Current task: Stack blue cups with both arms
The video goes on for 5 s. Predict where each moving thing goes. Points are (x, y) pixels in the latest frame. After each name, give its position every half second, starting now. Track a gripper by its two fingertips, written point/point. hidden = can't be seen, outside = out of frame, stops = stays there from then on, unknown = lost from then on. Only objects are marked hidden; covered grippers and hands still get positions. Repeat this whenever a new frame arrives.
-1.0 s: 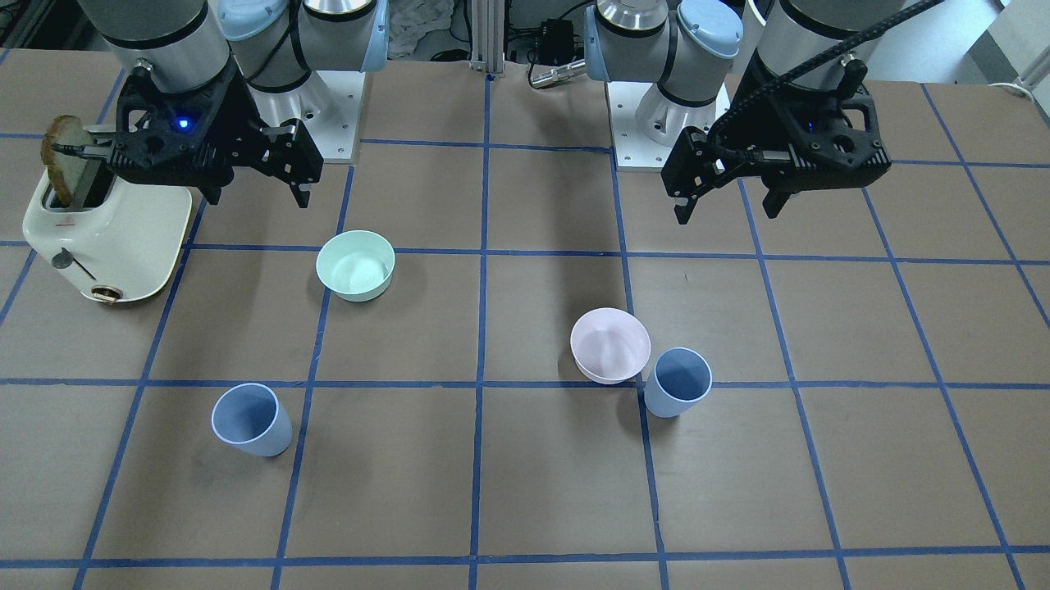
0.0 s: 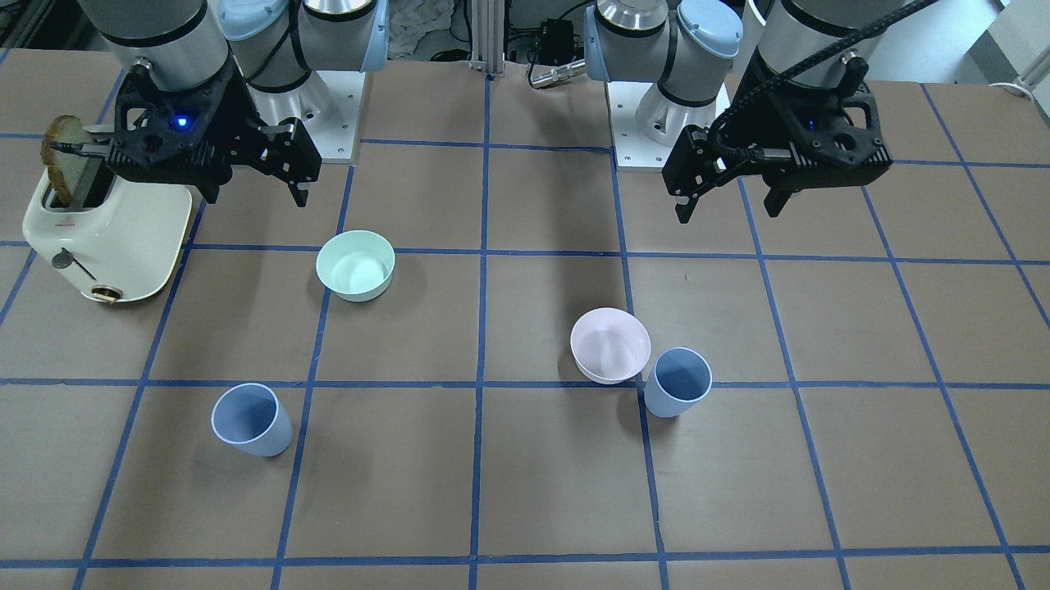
blue cup: (678, 382) (678, 382) (678, 382) (677, 394) (677, 410) (676, 426) (589, 458) (547, 466) (511, 470) (476, 474) (469, 475)
robot's left gripper: (764, 213)/(683, 219) (750, 243)/(673, 248) (711, 354)/(644, 355) (689, 377)/(631, 376) (661, 384)/(652, 384) (661, 422)/(658, 422) (570, 464)/(567, 465) (474, 476)/(470, 477) (454, 478)/(439, 482) (512, 417)/(438, 430) (597, 230)/(515, 239)
robot's right gripper: (302, 203)/(220, 199) (302, 205)/(221, 201) (302, 206)/(220, 202) (300, 207)/(218, 203) (262, 251)/(180, 247) (244, 368)/(164, 368) (223, 420)/(148, 423) (232, 422)/(162, 427) (250, 425)/(185, 431) (250, 427)/(218, 430) (239, 414)/(236, 414)

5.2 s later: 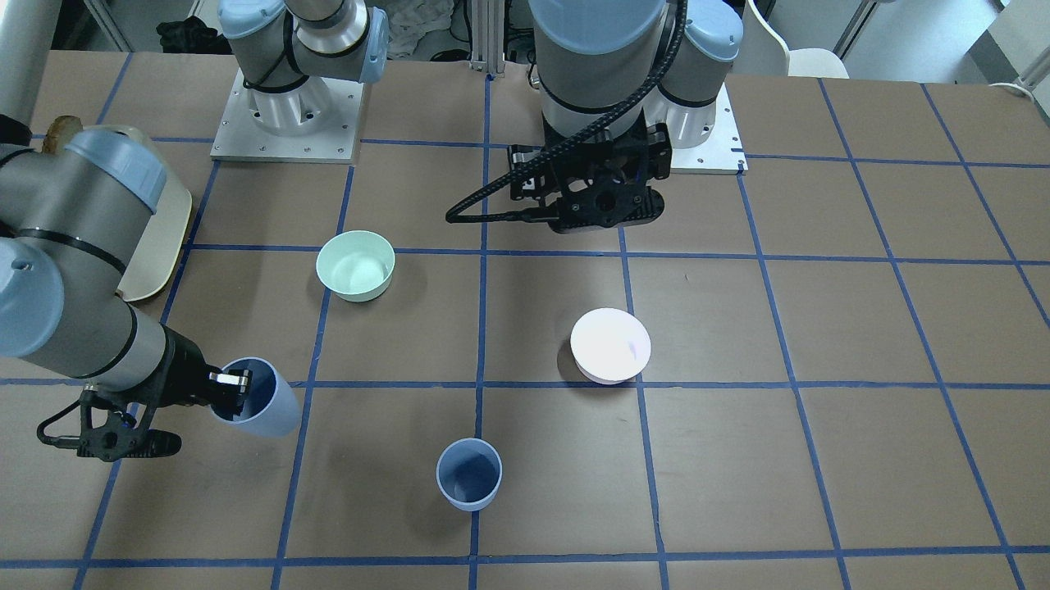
blue cup: (256, 397) (350, 388) (429, 413) (452, 428) (459, 439) (465, 449) (466, 454) (467, 460) stops
robot's left gripper: (624, 196)/(543, 207) (665, 182)/(591, 192) (682, 231)/(606, 236) (669, 222)/(594, 223) (666, 216)/(591, 217) (667, 214)/(592, 215) (670, 214)/(595, 215) (696, 214)/(619, 214) (726, 204)/(649, 202) stops
robot's right gripper: (241, 406)/(237, 406) (324, 391)/(321, 391) (411, 413)/(408, 413) (430, 435)/(427, 434) (436, 446)/(432, 445) (439, 448)/(431, 446) (455, 449)/(400, 436) (400, 396)/(322, 378) (316, 309)/(235, 293) (309, 239)/(229, 224) (287, 235)/(205, 225)

